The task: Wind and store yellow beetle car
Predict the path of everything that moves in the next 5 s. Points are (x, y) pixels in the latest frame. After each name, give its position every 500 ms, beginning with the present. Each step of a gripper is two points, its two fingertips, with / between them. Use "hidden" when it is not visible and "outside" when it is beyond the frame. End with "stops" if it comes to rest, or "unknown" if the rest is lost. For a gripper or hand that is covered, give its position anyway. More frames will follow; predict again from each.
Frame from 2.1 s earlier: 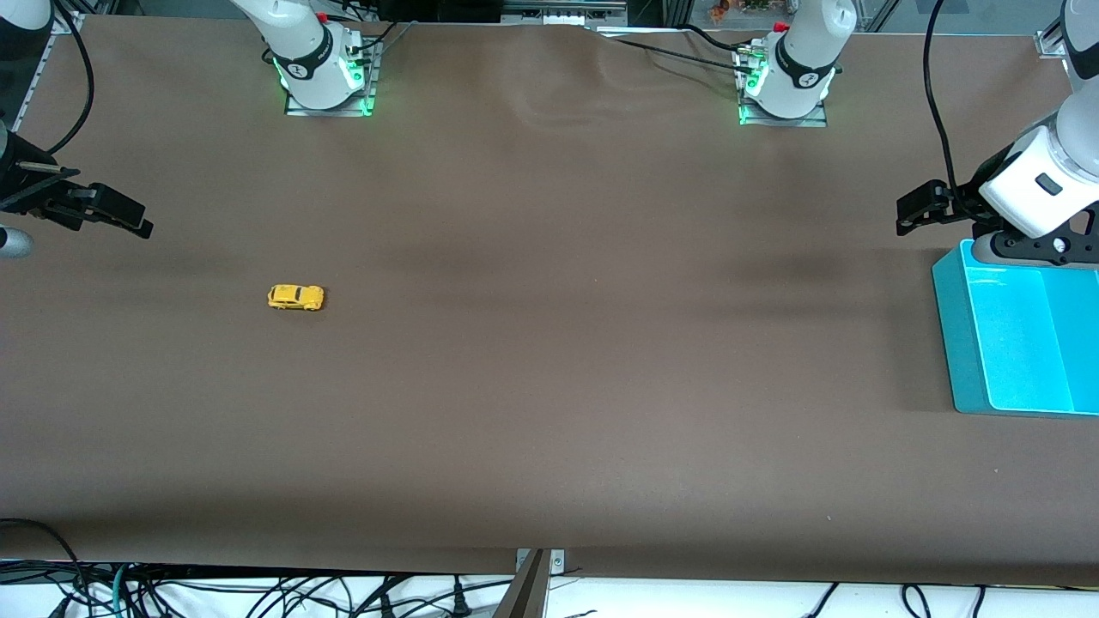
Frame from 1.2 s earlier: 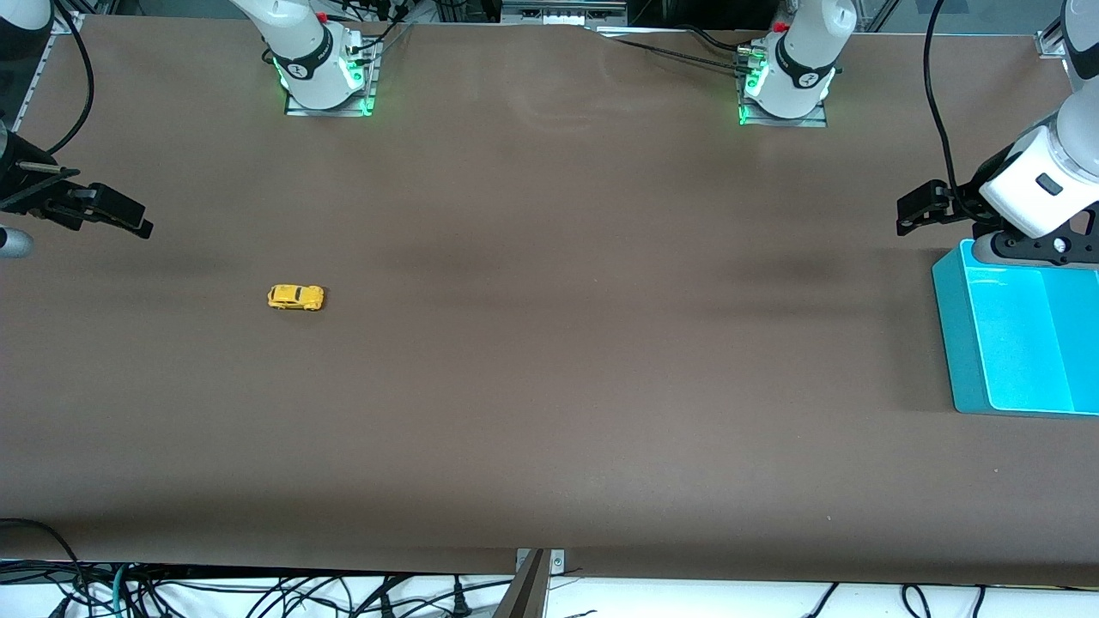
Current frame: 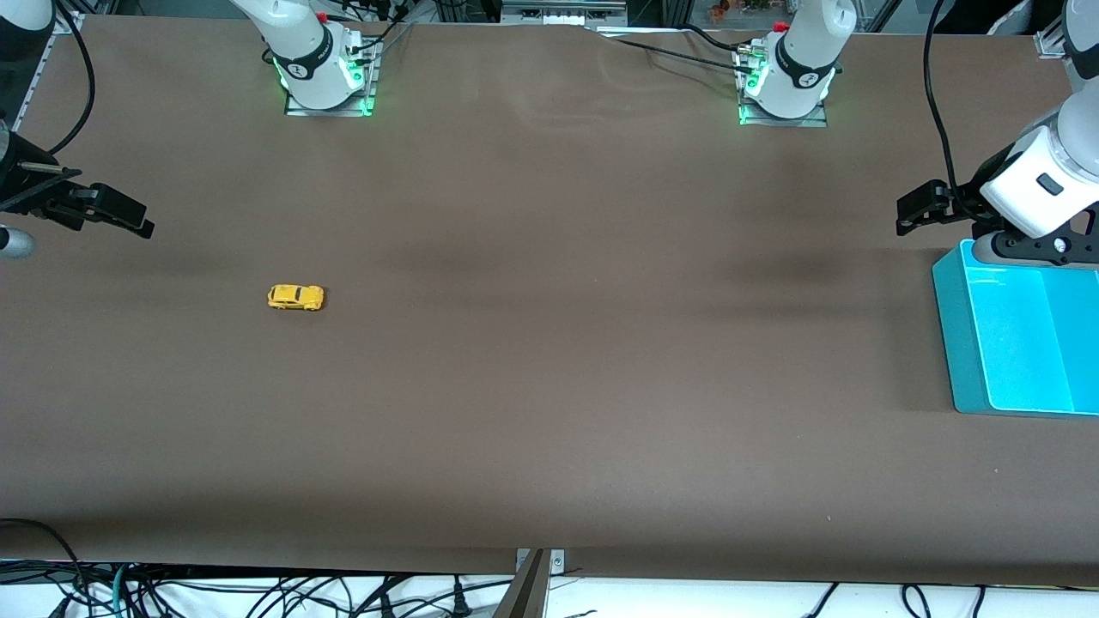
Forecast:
yellow beetle toy car: (295, 297) (295, 297) (295, 297) (295, 297) (295, 297) (295, 297) (295, 297) (287, 296) (278, 296) (266, 295) (236, 295)
robot's right gripper: (84, 225)/(147, 231) (86, 224)/(149, 231) (118, 233)/(178, 232) (171, 262)/(222, 241) (222, 276)/(257, 238) (262, 301)/(280, 260) (287, 312)/(298, 271) (296, 307)/(301, 286) (297, 306)/(299, 286) (263, 306)/(266, 287) (231, 306)/(234, 287)

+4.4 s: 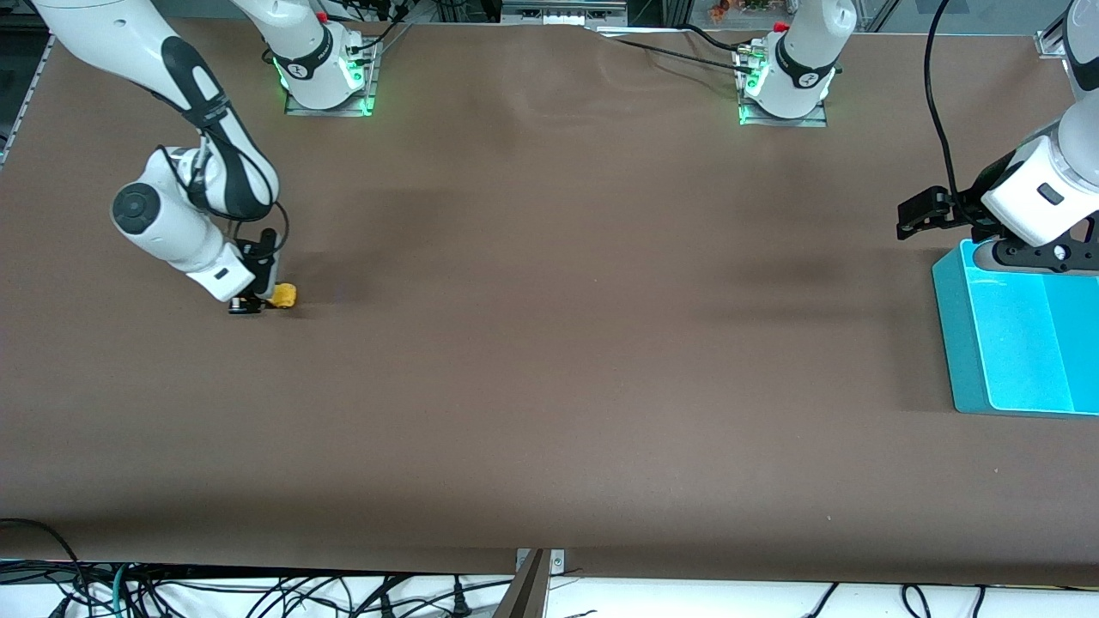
yellow beetle toy car: (270, 295) (240, 295) (214, 295) (211, 295) (209, 295) (235, 297) (342, 313) (528, 347) (718, 376) (822, 391) (862, 397)
robot's left gripper: (902, 231)/(970, 235) (902, 231)/(970, 235) (902, 231)/(970, 235) (902, 231)/(970, 235) (903, 232)/(972, 236) (905, 233)/(974, 238) (904, 235)/(973, 239) (910, 236)/(979, 240) (913, 242)/(977, 264) (905, 257)/(955, 295) (908, 303)/(932, 354)
robot's right gripper: (268, 306)/(271, 287) (235, 306)/(238, 287) (212, 306)/(216, 287) (211, 306)/(215, 287) (207, 306)/(211, 287) (203, 308)/(209, 270) (182, 318)/(189, 275) (179, 319)/(191, 273) (202, 319)/(231, 276) (180, 292)/(226, 263) (139, 264)/(198, 252)

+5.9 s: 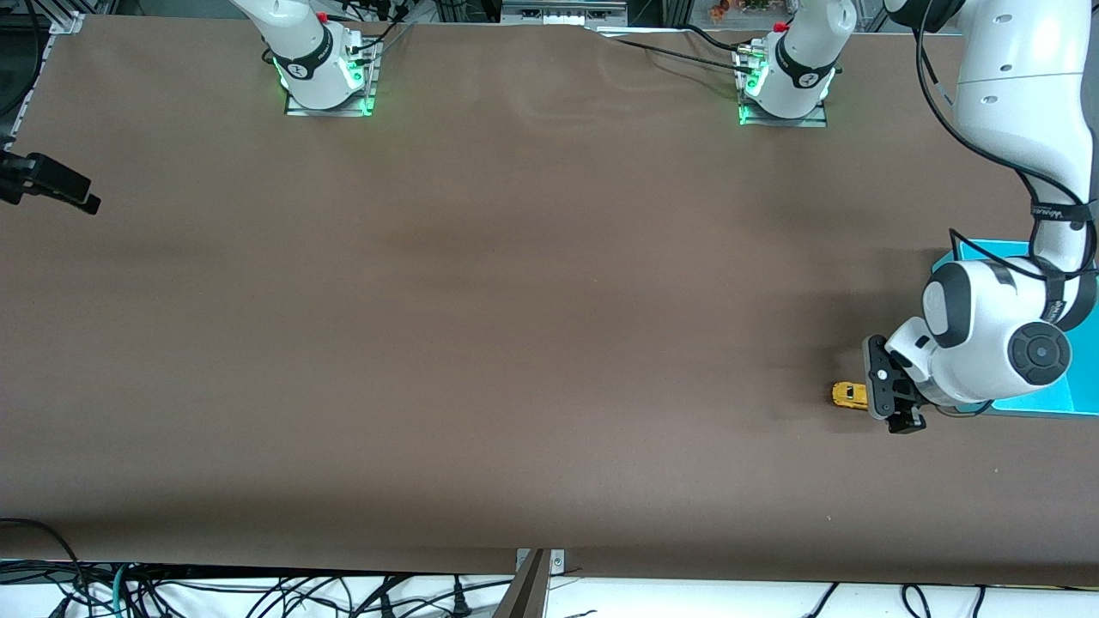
yellow beetle toy car: (862, 397) (862, 397) (862, 397) (860, 395) (859, 393) (885, 370) (953, 349) (1013, 326) (1018, 326) (1009, 333) (1006, 335)
robot's left gripper: (874, 365)/(878, 414) (867, 369)/(872, 416) (863, 368)/(868, 413) (859, 376)/(862, 405) (858, 382)/(861, 403) (880, 359)/(883, 381) (957, 337)/(960, 361) (1021, 316)/(1023, 340) (1034, 303)/(1036, 325) (1006, 322)/(1006, 343) (1010, 312)/(1011, 350)
robot's right gripper: (26, 199)/(96, 207) (80, 223)/(141, 227) stops

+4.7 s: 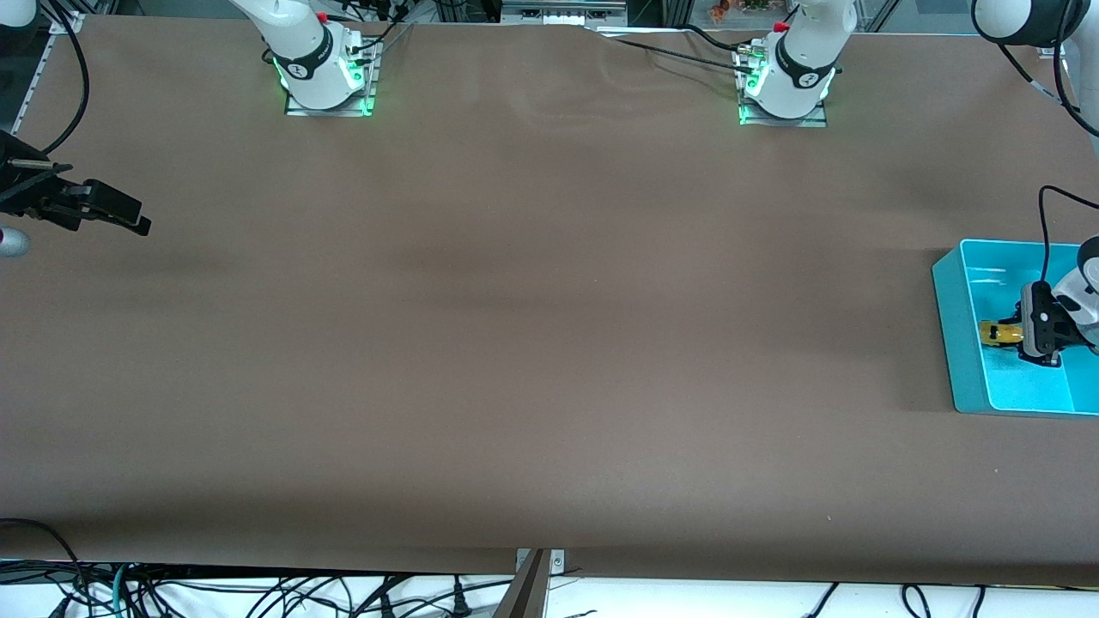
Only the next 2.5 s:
robot's left gripper: (1004, 324)/(1005, 344) (1020, 302)/(1023, 348) (1023, 283)/(1039, 341) (930, 253)/(987, 297) (901, 240)/(968, 251) (919, 229)/(983, 239)

